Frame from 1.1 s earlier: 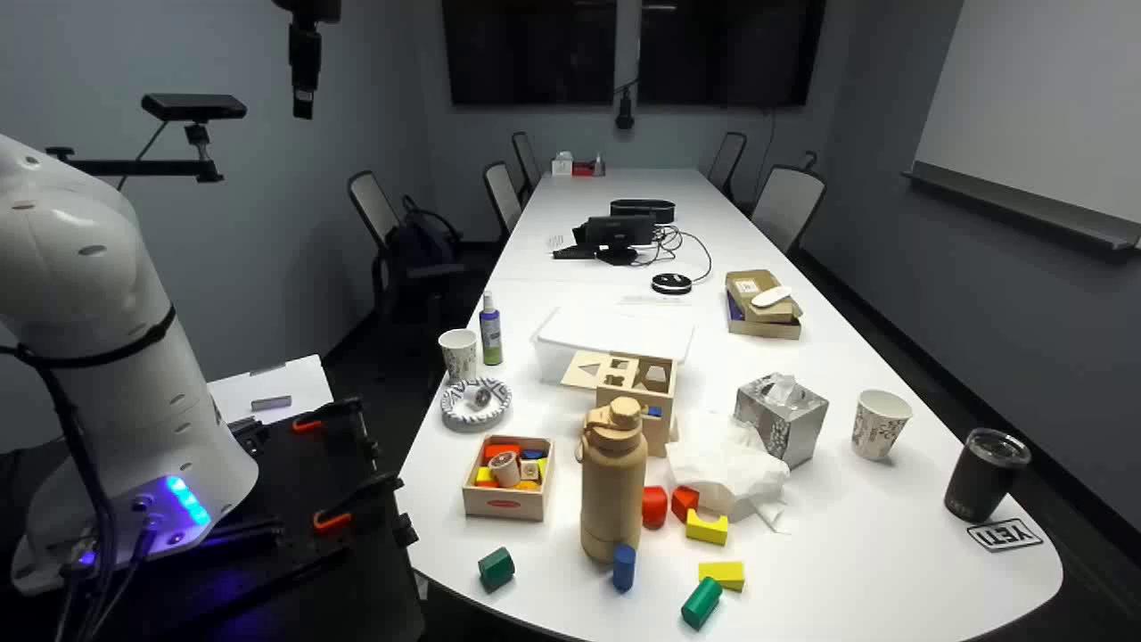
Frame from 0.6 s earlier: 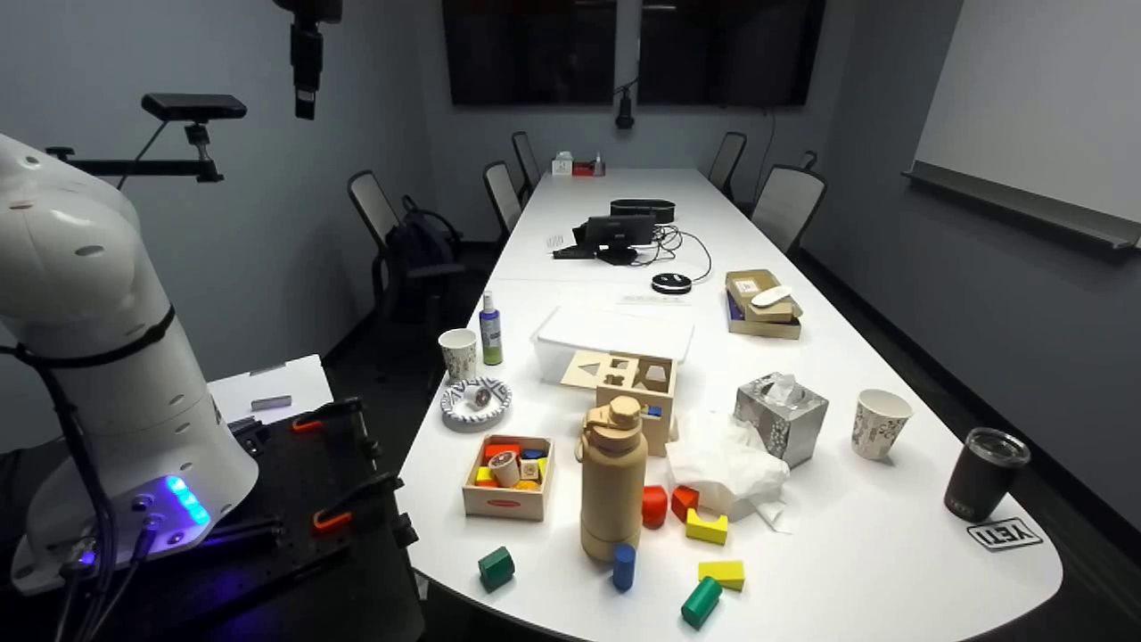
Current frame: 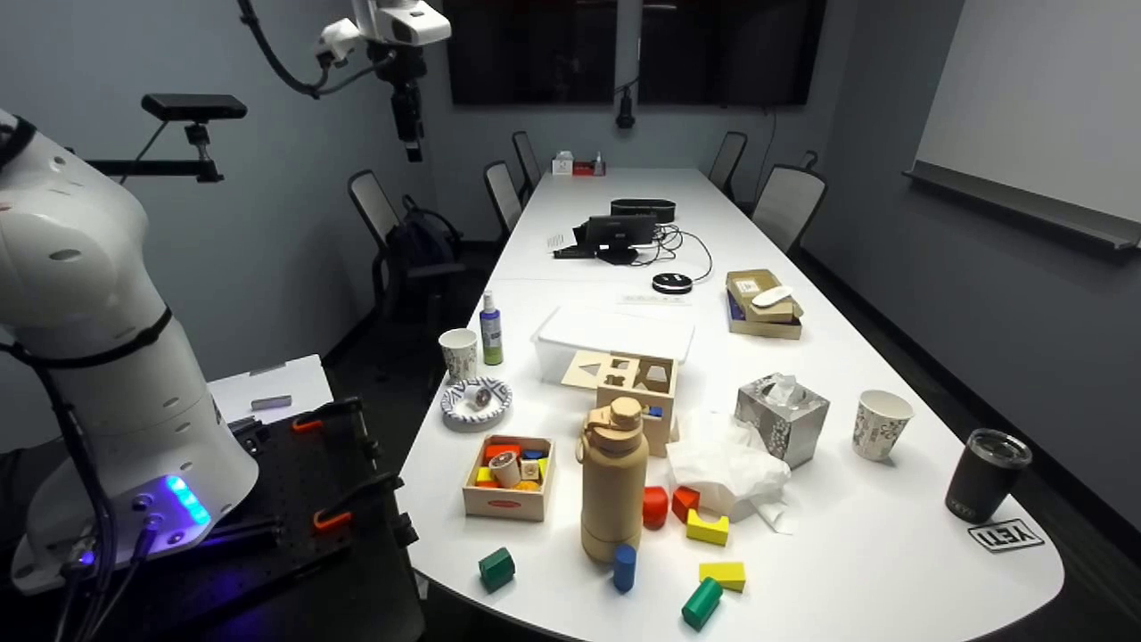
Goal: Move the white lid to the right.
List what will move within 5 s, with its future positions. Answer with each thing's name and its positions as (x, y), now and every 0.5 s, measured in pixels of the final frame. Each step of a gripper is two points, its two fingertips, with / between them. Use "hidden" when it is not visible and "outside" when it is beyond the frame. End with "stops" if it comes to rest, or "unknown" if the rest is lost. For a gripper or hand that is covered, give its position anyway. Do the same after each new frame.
white plastic lid: (617, 332) (617, 332) (617, 332) (617, 332) (617, 332) (617, 332) (618, 332) (621, 332) (634, 333) (641, 333) (644, 333)
gripper: (418, 159)/(419, 137) (506, 218)/(508, 196) (546, 264)/(548, 245) (547, 296)/(554, 278) (536, 320)/(548, 303) (534, 331)/(546, 314) (538, 338)/(550, 322) (542, 336)/(553, 320) (554, 337)/(567, 321) (564, 338)/(577, 321) (576, 340)/(589, 323)

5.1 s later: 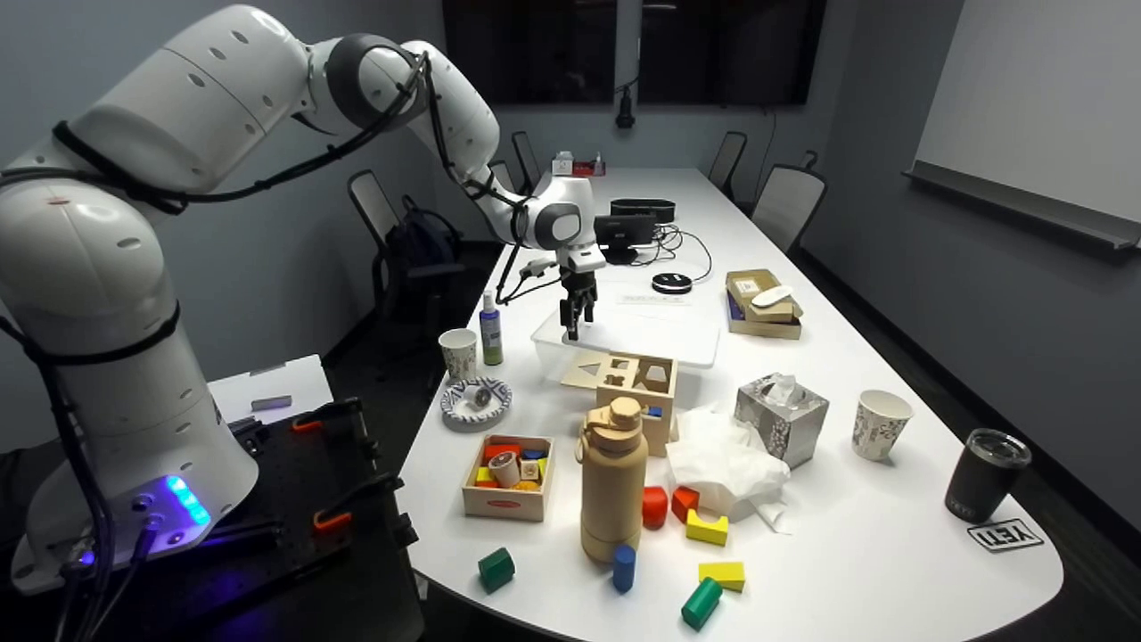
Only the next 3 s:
white plastic lid: (645, 333) (645, 333) (649, 334) (659, 336) (672, 338) stops

